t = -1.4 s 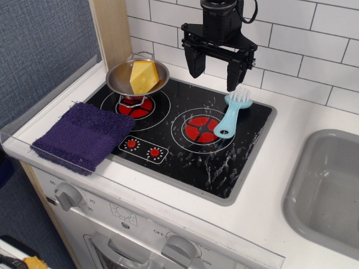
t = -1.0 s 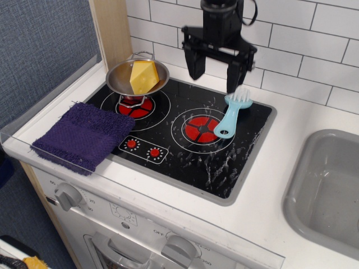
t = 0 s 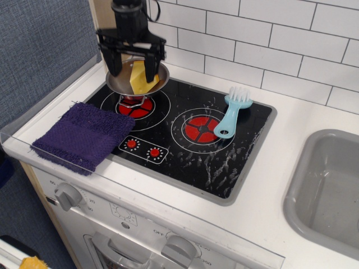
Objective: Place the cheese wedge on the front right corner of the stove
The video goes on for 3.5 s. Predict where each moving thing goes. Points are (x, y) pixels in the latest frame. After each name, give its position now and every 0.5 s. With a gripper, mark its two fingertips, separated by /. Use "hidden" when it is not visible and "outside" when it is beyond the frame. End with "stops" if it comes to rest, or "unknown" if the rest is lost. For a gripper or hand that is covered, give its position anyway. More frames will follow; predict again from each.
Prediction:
yellow cheese wedge: (144, 77) (144, 73) (155, 57) (181, 87) (194, 150) (213, 151) (222, 151) (225, 150)
black robot gripper: (115, 76)/(150, 82) (124, 78)/(151, 84) (142, 68)/(164, 73) (166, 99)/(190, 105) (178, 161)/(203, 169) (198, 163)/(222, 171) (198, 165)/(235, 179) (196, 156)/(240, 176)

